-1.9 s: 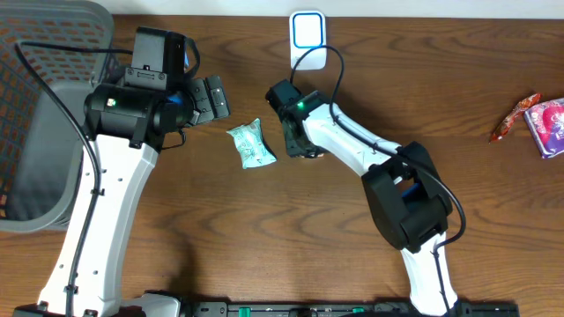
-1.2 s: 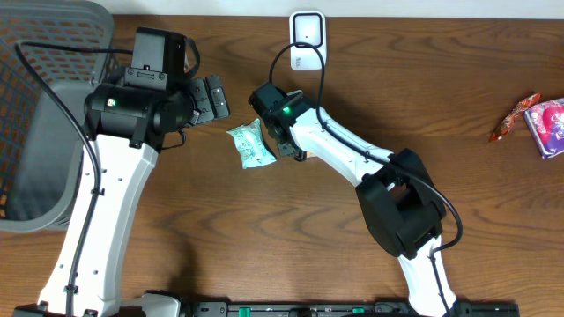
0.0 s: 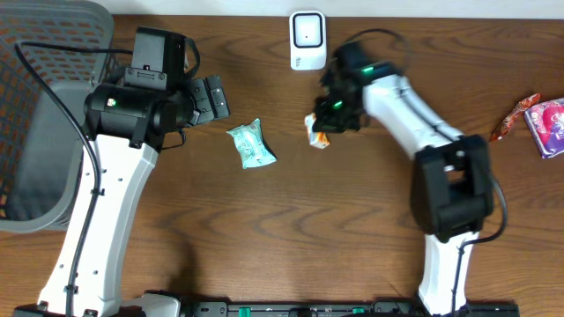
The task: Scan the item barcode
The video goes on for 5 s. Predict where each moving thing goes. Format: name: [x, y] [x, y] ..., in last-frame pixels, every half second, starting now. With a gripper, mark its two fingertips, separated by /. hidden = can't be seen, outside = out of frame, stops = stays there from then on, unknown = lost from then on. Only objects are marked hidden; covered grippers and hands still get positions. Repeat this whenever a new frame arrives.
small orange packet: [317, 131] [334, 143] [356, 147] [346, 145] [333, 144] [314, 148] [304, 163] [294, 178] [300, 186] [303, 175] [300, 147]
right gripper: [314, 128]/[324, 131] [336, 138]/[340, 143] [375, 137]/[382, 147] [353, 138]/[358, 145] [331, 140]/[335, 143] [312, 145]/[314, 148] [302, 160]/[305, 164] [292, 175]/[295, 179] [297, 184]/[301, 187] [300, 172]/[304, 175] [317, 97]/[325, 100]

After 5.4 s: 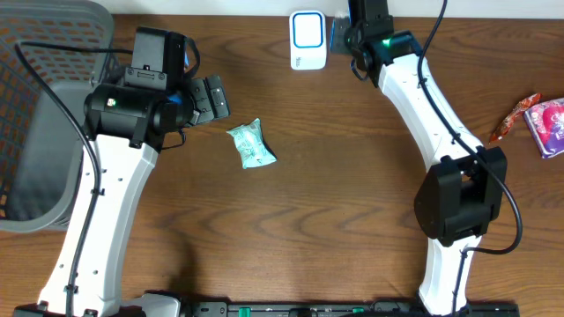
right gripper: [357, 7]/[370, 4] [333, 9]/[346, 6] [312, 11]/[325, 7] [339, 18]/[352, 16] [405, 53]/[417, 55] [470, 88]/[483, 94] [479, 100]/[494, 110] [392, 85]/[411, 97] [275, 107]/[284, 116] [256, 130]/[264, 142] [253, 139]/[260, 155]

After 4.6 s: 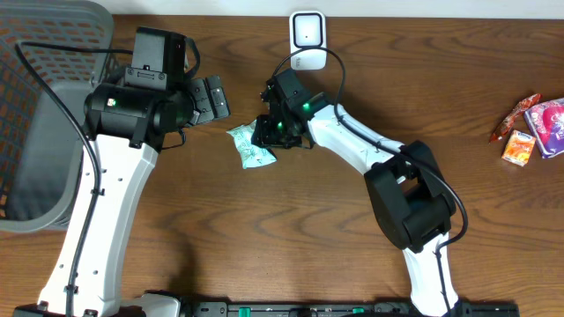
mint green wipes pack: [252, 145] [252, 147] [297, 150] [321, 154] [324, 157] [325, 164] [326, 168] [325, 173] [326, 173] [324, 173] [324, 157]
right gripper: [256, 134]/[263, 146] [253, 140]/[259, 158] [303, 143]/[310, 153] [334, 140]/[341, 150] [324, 144]/[340, 150] [309, 154]/[336, 156] [319, 141]/[344, 142] [312, 184]/[340, 183] [306, 169]/[333, 165] [305, 183]/[332, 176] [312, 161]/[329, 159]

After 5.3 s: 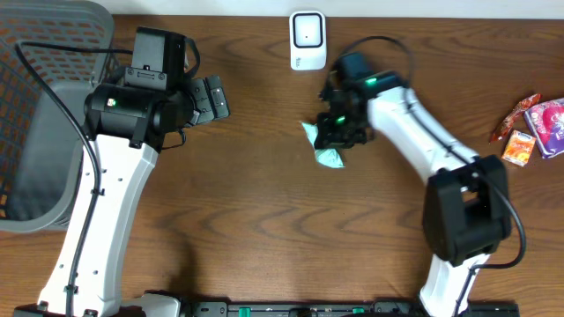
mint green wipes pack: [324, 146] [333, 158] [326, 170] [324, 175] [324, 178] [330, 182] [345, 187] [345, 188] [342, 189] [334, 185] [302, 160]
right gripper: [316, 144]/[328, 147] [337, 151]/[344, 156] [363, 148]/[376, 158] [349, 158]/[367, 163] [319, 173]/[344, 169] [305, 184]/[332, 175] [314, 182]/[339, 176] [313, 181]/[339, 177] [316, 188]/[340, 185] [313, 184]/[334, 182] [301, 154]/[309, 156]

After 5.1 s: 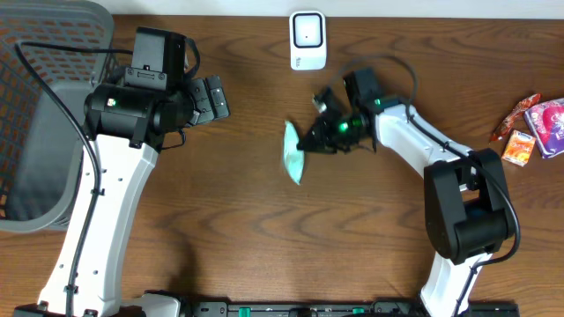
mint green wipes pack: [293, 152] [289, 158] [285, 164] [292, 166] hidden hidden [306, 162] [313, 163] [328, 162] [338, 162] [338, 162]
right gripper: [297, 145]/[302, 149] [280, 150]/[288, 158] [263, 154]/[273, 166] [289, 184]/[308, 172] [291, 176]/[310, 166] [285, 181]/[308, 169] [287, 177]/[309, 167] [306, 162]/[320, 161] [338, 153]/[346, 159] [351, 147]/[361, 155] [337, 151]/[348, 160]

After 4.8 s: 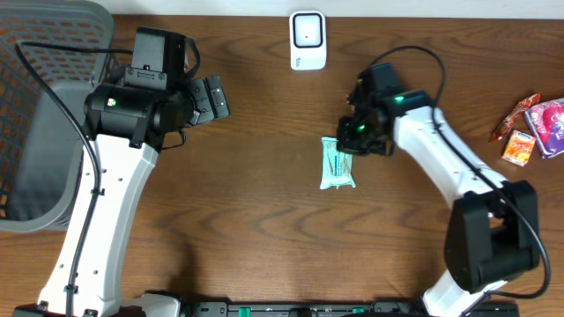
mint green wipes pack: [338, 162] [337, 162] [327, 160] [325, 159] [323, 160] [330, 160] [349, 159] [369, 157] [370, 157] [363, 150] [352, 84]
right gripper: [337, 144]/[349, 153] [337, 162]/[347, 171] [326, 149]/[331, 160] [320, 146]/[324, 157] [319, 151]/[324, 160] [327, 153]/[332, 161] [348, 149]/[351, 159] [368, 145]/[370, 157] [357, 156]/[365, 167] [355, 155]/[360, 162] [344, 92]/[350, 100]

